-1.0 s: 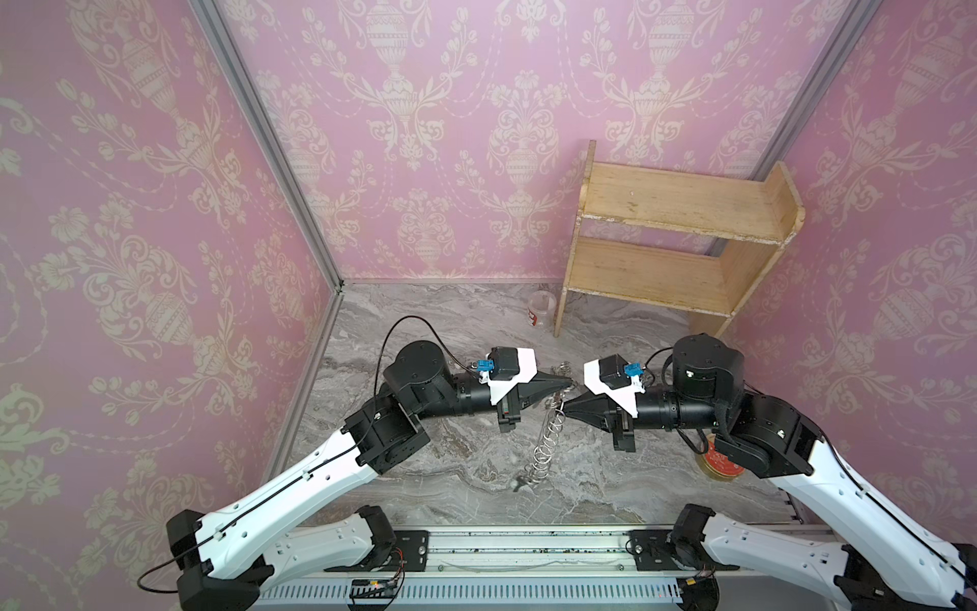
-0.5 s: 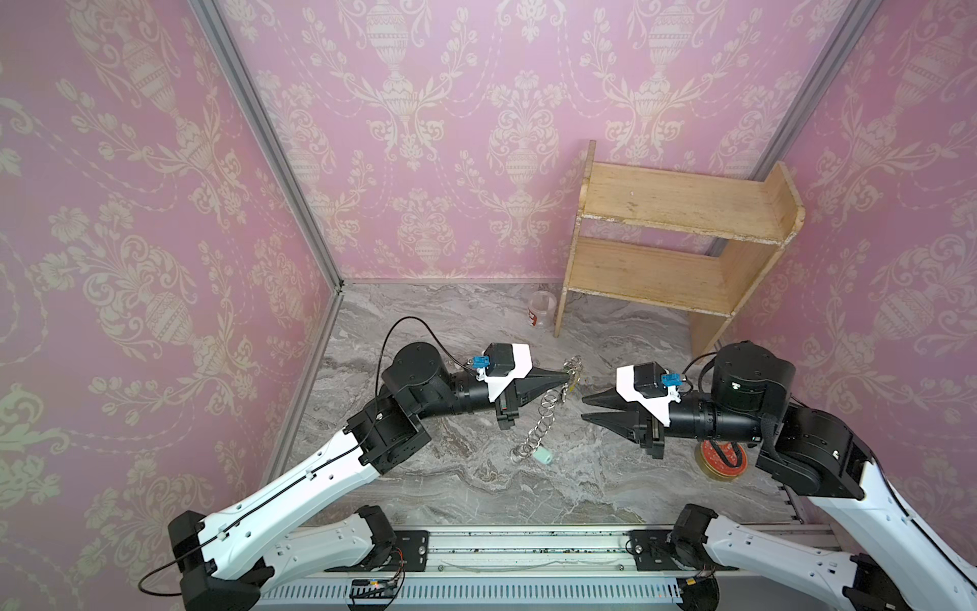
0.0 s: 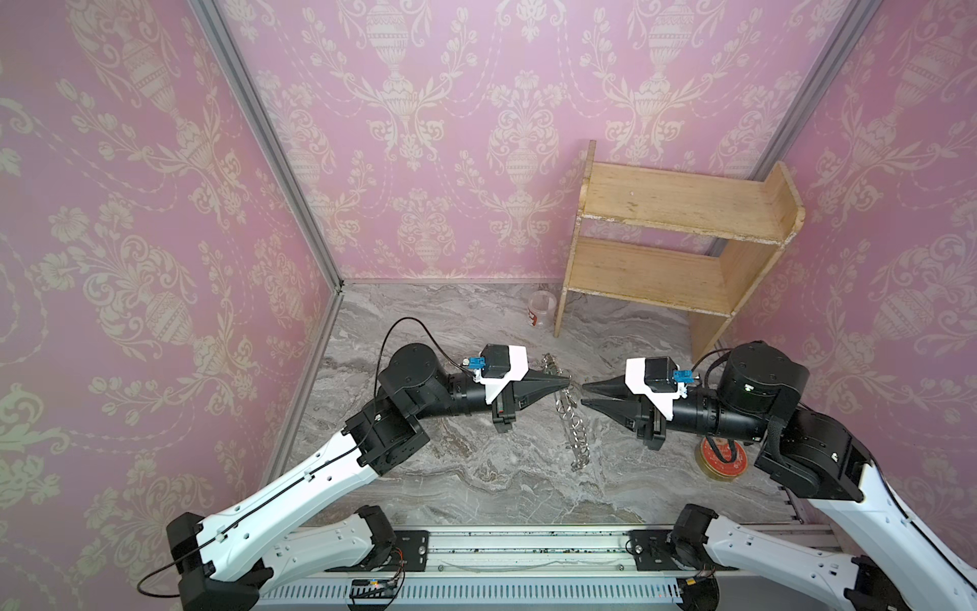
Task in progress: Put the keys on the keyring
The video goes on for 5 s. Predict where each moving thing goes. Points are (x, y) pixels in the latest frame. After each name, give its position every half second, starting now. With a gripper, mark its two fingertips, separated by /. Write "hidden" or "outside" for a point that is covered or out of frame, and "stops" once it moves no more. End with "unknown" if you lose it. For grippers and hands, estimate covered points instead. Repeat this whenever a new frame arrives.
large metal keyring with colored tags: (565, 412) (572, 421) (553, 419) (556, 415) (565, 424) (574, 432) (574, 419) (577, 431) (566, 420) (553, 407) (555, 408)
robot's left gripper: (567, 381)/(568, 382) (567, 382)/(568, 383) (568, 385)/(568, 386) (561, 370)/(565, 401) (568, 390)/(571, 409) (571, 395)/(571, 399) (573, 396)/(573, 397) (572, 395)/(572, 395) (572, 386)/(573, 386) (572, 379)/(573, 380) (570, 377)/(571, 378)

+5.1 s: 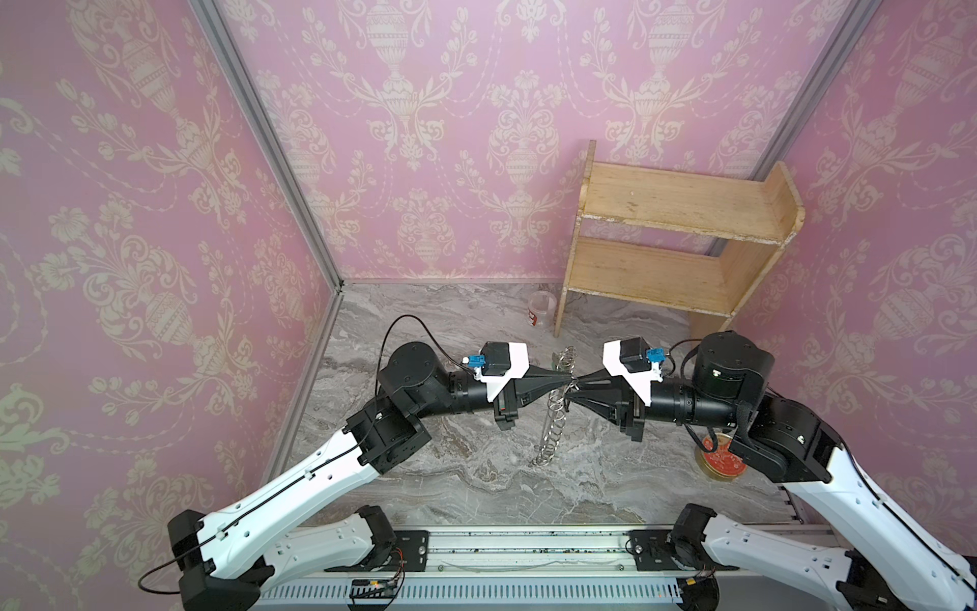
large metal keyring with colored tags: (556, 408) (558, 410) (560, 412) (569, 412) (563, 421) (529, 426) (534, 423) (541, 425) stops
key with black tag: (566, 399) (572, 397) (577, 396) (579, 395) (566, 398) (535, 407) (551, 405) (570, 416) stops
robot's left gripper: (570, 377)/(571, 378) (567, 378)/(568, 379) (564, 379)/(564, 380) (564, 381)/(564, 384) (540, 361)/(554, 397) (480, 367)/(515, 403) (457, 372)/(496, 402) (439, 372)/(481, 395) (413, 364)/(456, 378) (377, 364)/(419, 368) (382, 363)/(420, 368)
robot's right gripper: (566, 394)/(567, 384) (567, 391)/(567, 391) (582, 389)/(582, 389) (582, 384)/(582, 384) (575, 387)/(575, 387) (532, 397)/(532, 397) (544, 397)/(544, 397) (570, 414)/(581, 409) (592, 380)/(624, 372) (610, 377)/(646, 372) (613, 371)/(649, 367)

